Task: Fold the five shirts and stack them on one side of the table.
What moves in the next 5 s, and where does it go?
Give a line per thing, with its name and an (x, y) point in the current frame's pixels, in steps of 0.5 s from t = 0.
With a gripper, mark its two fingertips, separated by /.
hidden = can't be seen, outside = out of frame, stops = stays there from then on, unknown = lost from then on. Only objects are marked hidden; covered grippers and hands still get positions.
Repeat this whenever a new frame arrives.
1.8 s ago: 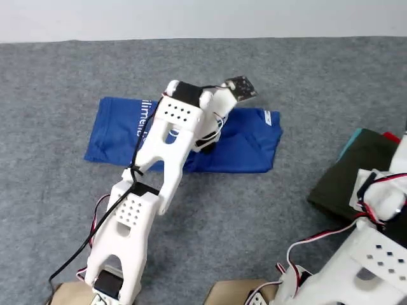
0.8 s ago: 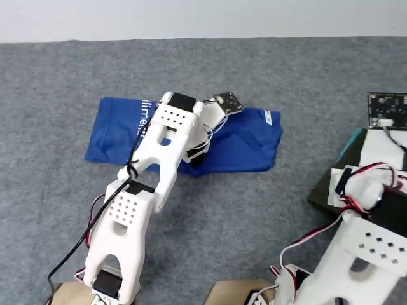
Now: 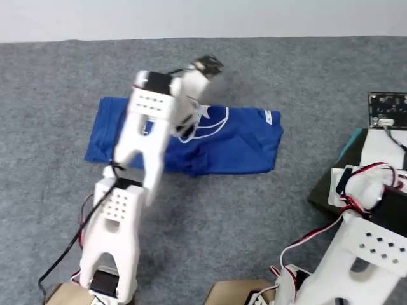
blue shirt with white print: (185, 137) (185, 137) (184, 137) (187, 137) (201, 137) (200, 136) (189, 136) (186, 137) (183, 137) (183, 137) (201, 137)
left gripper: (179, 143)/(175, 140) (138, 139)/(122, 138) (109, 138)/(93, 137) (114, 133)/(110, 131) (151, 123)/(147, 120) (142, 121)/(138, 118) (118, 131)/(104, 126) (116, 131)/(95, 125) (108, 142)/(89, 135) (105, 142)/(100, 140) (147, 130)/(142, 128)
right gripper: (350, 193)/(356, 194) (345, 197)/(351, 198) (342, 199)/(348, 200) stops

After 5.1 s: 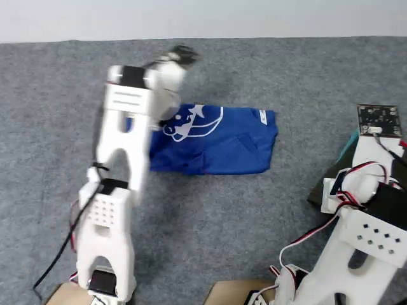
blue shirt with white print: (204, 137) (226, 137) (228, 138) (229, 140) (229, 142) stops
left gripper: (155, 128)/(151, 125) (233, 138)/(230, 135) (246, 148)/(240, 142) (253, 153)/(245, 145) (240, 139)/(227, 127) (161, 128)/(145, 122) (91, 132)/(74, 131) (48, 156)/(32, 158) (38, 168)/(24, 171) stops
right gripper: (342, 199)/(348, 200) (342, 199)/(348, 200) (342, 199)/(348, 200) (342, 199)/(348, 200) (342, 199)/(348, 200) (320, 177)/(326, 177) (290, 155)/(296, 154) (252, 139)/(258, 137) (238, 141)/(243, 139) (239, 146)/(244, 144) (237, 140)/(242, 138)

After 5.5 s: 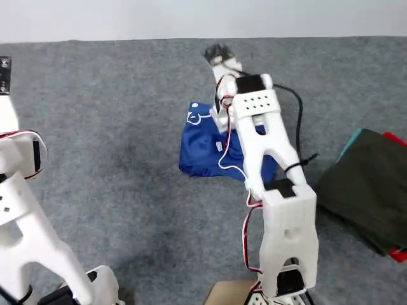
right gripper: (230, 130)/(235, 128) (246, 141)/(251, 139) (252, 143)/(257, 141) (244, 129)/(249, 127) (278, 127)/(284, 125) (269, 144)/(274, 142) (267, 154)/(272, 152) (277, 153)/(282, 151) (257, 174)/(262, 172) (253, 152)/(258, 149) (255, 141)/(260, 138)

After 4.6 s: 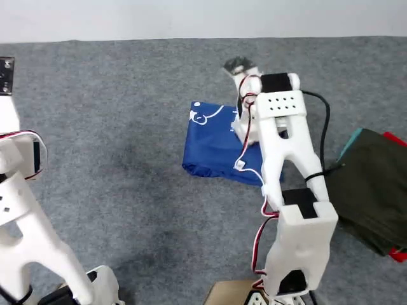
blue shirt with white print: (235, 143) (236, 142) (237, 140) (238, 140) (238, 140) (237, 141) (227, 161) (247, 156) (254, 140) (256, 134) (256, 134)
right gripper: (254, 145)/(259, 142) (255, 140)/(260, 137) (256, 135)/(261, 132) (246, 138)/(259, 136) (245, 140)/(266, 140) (247, 146)/(263, 146) (243, 161)/(251, 158) (273, 147)/(279, 143) (277, 131)/(287, 126) (270, 126)/(282, 125) (255, 129)/(270, 133)

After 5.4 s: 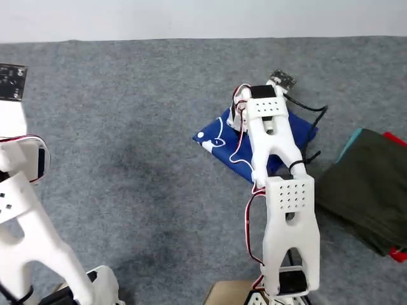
blue shirt with white print: (256, 134) (261, 132) (264, 128) (296, 133) (345, 150) (368, 171) (374, 181) (375, 183) stops
left gripper: (41, 176)/(27, 176) (41, 176)/(27, 176) (41, 176)/(27, 176) (41, 176)/(27, 176) (41, 176)/(27, 176) (47, 174)/(33, 173) (54, 174)/(40, 171) stops
right gripper: (243, 132)/(259, 140) (256, 134)/(264, 138) (265, 125)/(270, 127) (300, 124)/(306, 127) (354, 143)/(359, 146) (382, 163)/(387, 166) (396, 171)/(403, 178) (398, 172)/(406, 182) (398, 173)/(405, 183) (389, 172)/(397, 181) (366, 167)/(378, 175)

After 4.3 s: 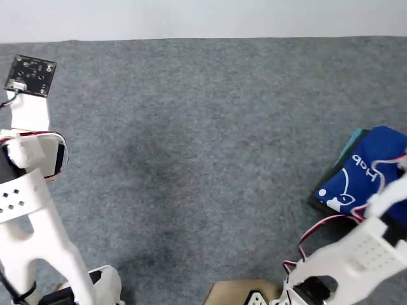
left gripper: (55, 173)/(41, 171) (55, 173)/(41, 171) (55, 173)/(41, 171) (70, 178)/(58, 176) (87, 185)/(78, 183) (105, 191)/(99, 190) (111, 201)/(105, 200) (113, 210)/(107, 208) stops
right gripper: (397, 174)/(405, 184) (375, 169)/(385, 178) (353, 164)/(366, 171) (335, 174)/(346, 180) (318, 188)/(327, 191) (301, 202)/(307, 203) (297, 213)/(302, 214) (296, 222)/(301, 222) stops

